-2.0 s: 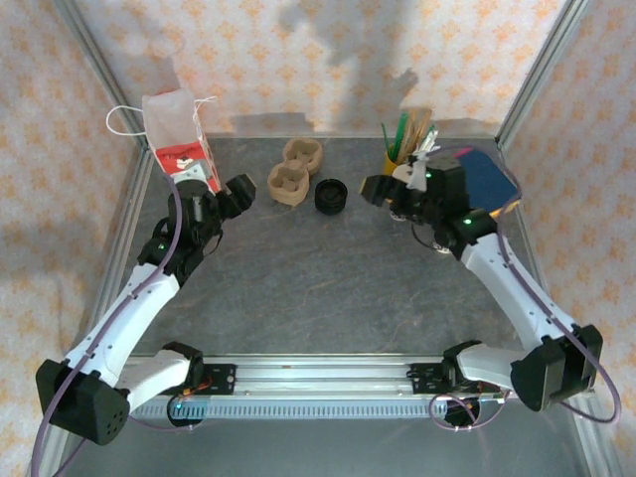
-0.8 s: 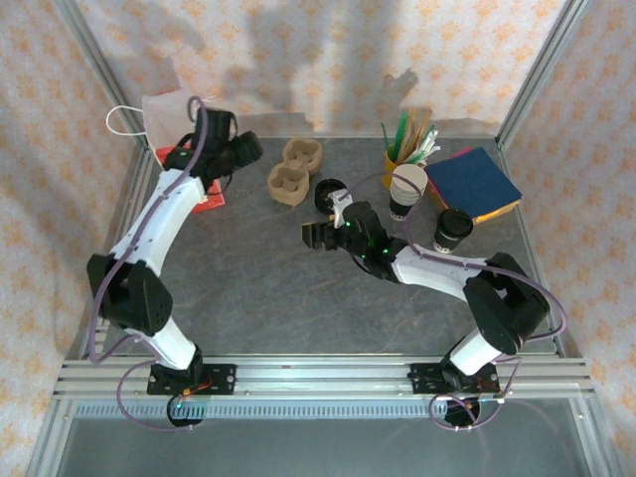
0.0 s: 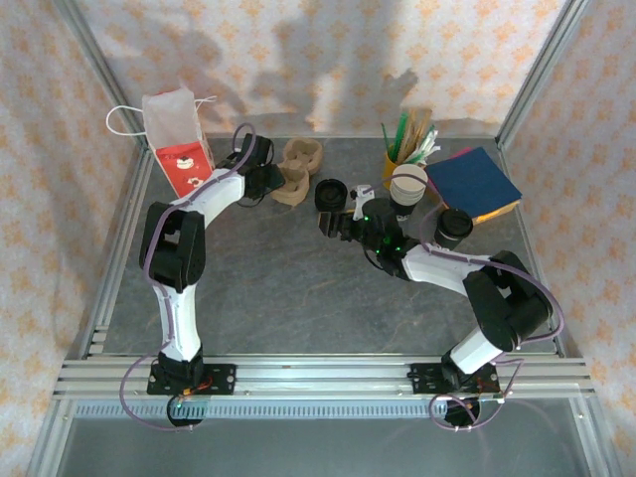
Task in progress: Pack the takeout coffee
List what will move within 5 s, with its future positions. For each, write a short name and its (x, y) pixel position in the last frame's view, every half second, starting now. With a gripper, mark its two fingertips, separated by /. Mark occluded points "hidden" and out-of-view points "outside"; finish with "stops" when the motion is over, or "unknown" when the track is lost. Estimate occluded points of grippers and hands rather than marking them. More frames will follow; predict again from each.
robot's left gripper: (262, 188)/(276, 180) (267, 186)/(276, 181) (265, 186)/(277, 180) (265, 186)/(276, 179) (266, 185)/(275, 180) (265, 182)/(274, 177) (264, 183)/(275, 178) (267, 183)/(277, 177) (269, 181)/(277, 175) (271, 179)/(278, 174) (274, 175)/(280, 169)

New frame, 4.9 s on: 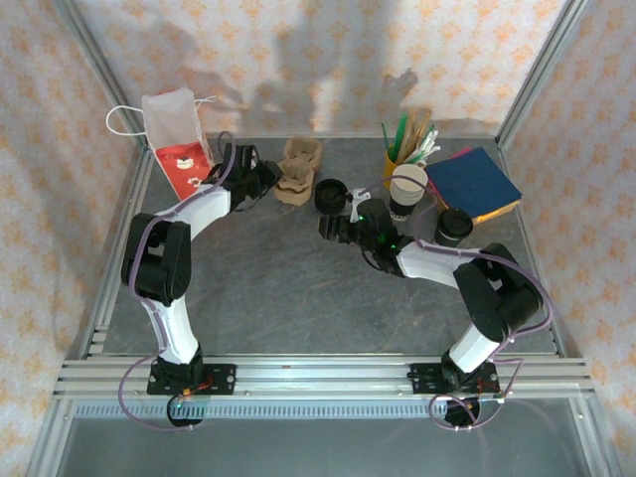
brown pulp cup carrier: (299, 163) (300, 161) (301, 159) (301, 158) (301, 156) (301, 173) (300, 191) (300, 199) stops
robot's left gripper: (274, 179)/(279, 173) (274, 175)/(279, 169) (277, 170)/(280, 166) (280, 168)/(280, 168) (279, 162)/(279, 161) (269, 164)/(269, 163) (274, 198)/(274, 198) stops
robot's right gripper: (323, 220)/(346, 218) (323, 220)/(346, 218) (323, 220)/(346, 218) (323, 221)/(346, 219) (322, 211)/(345, 208) (313, 184)/(337, 176) (303, 193)/(326, 183) (304, 204)/(328, 192) (300, 206)/(320, 196) (297, 205)/(317, 194) (299, 202)/(314, 194)

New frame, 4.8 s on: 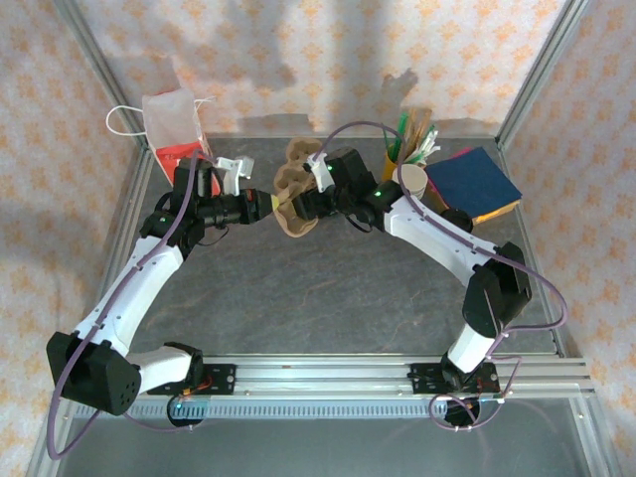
brown pulp cup carrier: (299, 200) (300, 201) (302, 203) (307, 206) (315, 209) (322, 213) (327, 215) (330, 216) (334, 217) (343, 211) (352, 200)
red and white paper bag: (182, 152) (182, 152) (182, 152) (182, 152) (182, 152) (182, 152) (182, 152) (182, 156) (182, 166) (211, 181) (245, 199)
robot's left gripper: (276, 201)/(277, 201) (276, 201)/(277, 201) (277, 201)/(277, 201) (276, 201)/(278, 201) (238, 173)/(257, 169) (121, 130)/(149, 112) (129, 142)/(152, 132) (148, 141)/(152, 139) (151, 150)/(151, 150) (182, 175)/(182, 175) (208, 192)/(208, 192)
robot's right gripper: (297, 204)/(316, 193) (298, 205)/(316, 195) (299, 207)/(317, 198) (303, 206)/(317, 199) (309, 208)/(322, 202) (315, 213)/(327, 207) (320, 218)/(332, 211) (321, 218)/(333, 212) (323, 220)/(336, 213) (330, 216)/(343, 210) (343, 203)/(357, 197)

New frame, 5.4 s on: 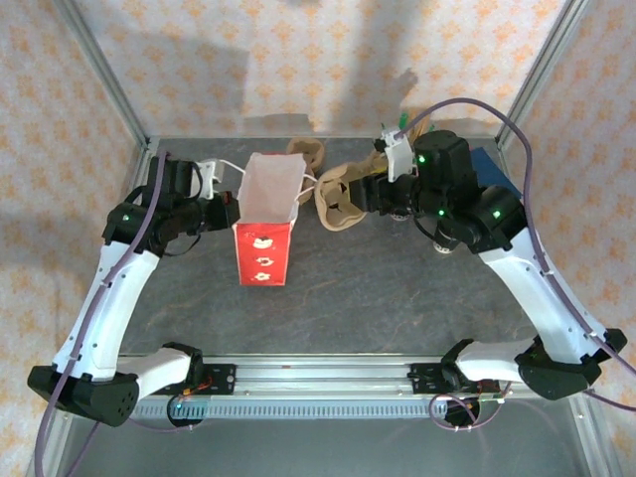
brown pulp cup carrier: (360, 186) (334, 182) (319, 198) (317, 213) (318, 221) (317, 226) (317, 231) (316, 232) (314, 234) stops
red and white paper bag: (268, 216) (301, 231) (310, 242) stops
robot's left gripper: (238, 209)/(238, 209) (270, 216)/(271, 217) (281, 225)/(282, 225) (282, 225)/(283, 225) (285, 226)/(285, 226) (285, 223)/(285, 223) (285, 223)/(286, 224) (280, 218)/(281, 218) stops
robot's right gripper: (349, 185)/(363, 179) (322, 184)/(335, 177) (310, 206)/(321, 198) (307, 218)/(317, 209) (314, 224)/(325, 215) (321, 234)/(332, 225) (319, 239)/(330, 229) (316, 245)/(328, 235) (310, 246)/(322, 236) (309, 248)/(321, 237) (305, 251)/(322, 237)

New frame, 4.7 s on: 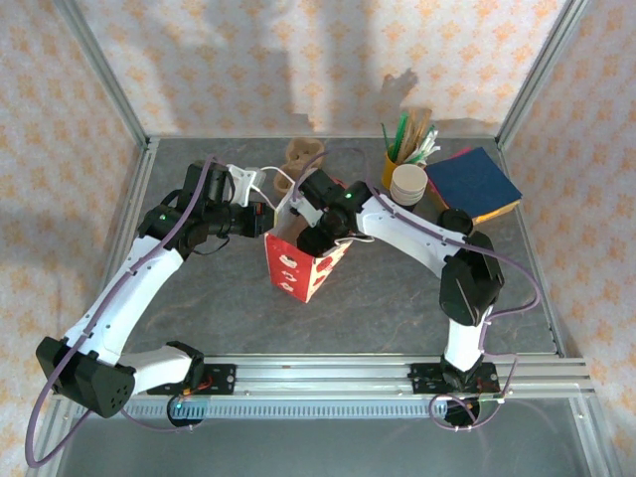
robot's left gripper: (276, 217)/(276, 217) (276, 217)/(276, 218) (276, 219)/(277, 219) (275, 219)/(278, 219) (262, 212)/(280, 213) (242, 191)/(264, 196) (237, 179)/(263, 184) (221, 166)/(251, 171) (243, 172)/(267, 176) (280, 186)/(300, 188) (306, 198)/(315, 198)
robot's right gripper: (307, 250)/(322, 237) (304, 250)/(321, 235) (293, 226)/(311, 211) (296, 190)/(323, 183) (344, 175)/(372, 183) (342, 200)/(355, 204) (338, 200)/(339, 201) (331, 207)/(331, 207) (326, 200)/(328, 200) (325, 190)/(326, 191) (336, 199)/(336, 200)

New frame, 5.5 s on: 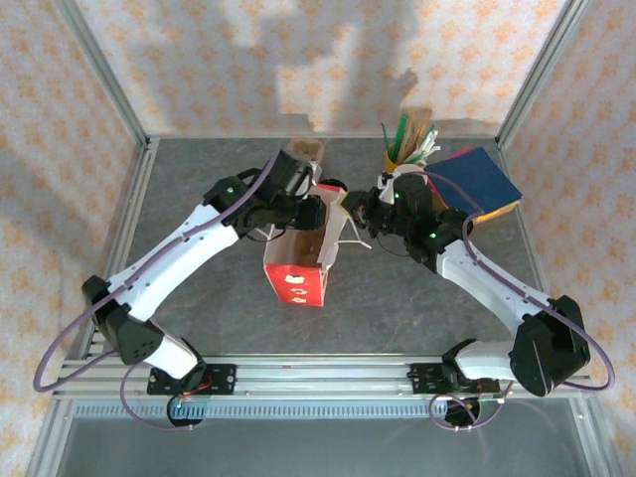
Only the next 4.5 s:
brown pulp cup carrier: (308, 241) (308, 242) (307, 244) (306, 245) (307, 249) (308, 254) (309, 258) stops
robot's left gripper: (315, 215)/(322, 215) (311, 239)/(315, 240) (311, 250)/(315, 251) (308, 244)/(311, 244) (309, 250)/(311, 251) (311, 260)/(313, 260) (317, 266)/(318, 266) (317, 268)/(318, 268) (322, 253)/(323, 254) (322, 226)/(324, 226)

